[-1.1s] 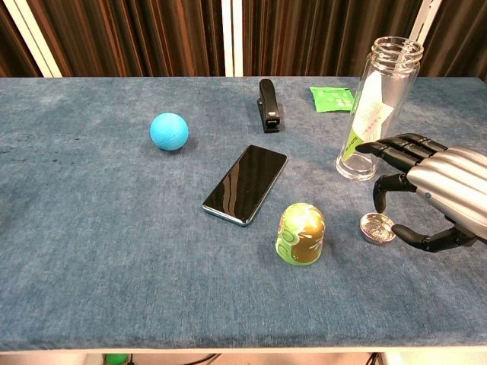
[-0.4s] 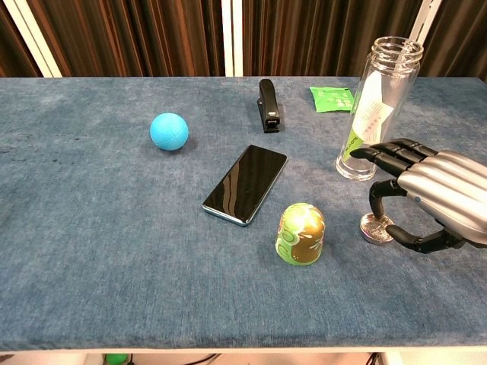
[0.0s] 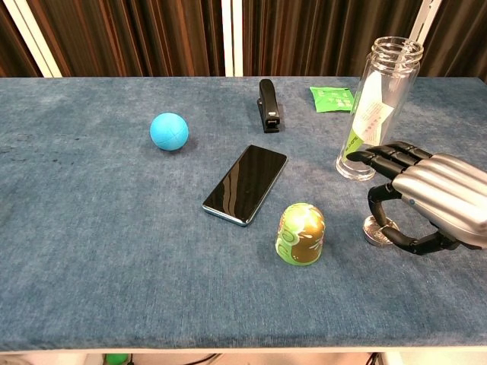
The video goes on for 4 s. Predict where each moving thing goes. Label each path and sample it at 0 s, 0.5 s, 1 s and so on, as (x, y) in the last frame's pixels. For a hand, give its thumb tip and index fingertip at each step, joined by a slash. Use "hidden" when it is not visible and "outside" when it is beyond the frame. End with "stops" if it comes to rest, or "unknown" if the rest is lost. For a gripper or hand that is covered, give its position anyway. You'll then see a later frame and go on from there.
small round metal tea strainer: (380, 230) (389, 216) (408, 102) (403, 23) (402, 21) (403, 37) (399, 47) (396, 58) (396, 58)
black and silver robot hand: (384, 230)/(382, 224) (394, 216)/(393, 208) (421, 95)/(414, 80) (412, 14)/(408, 10) (406, 9)/(405, 3) (407, 26)/(406, 17) (404, 33)/(403, 14) (431, 27)/(428, 0) outside

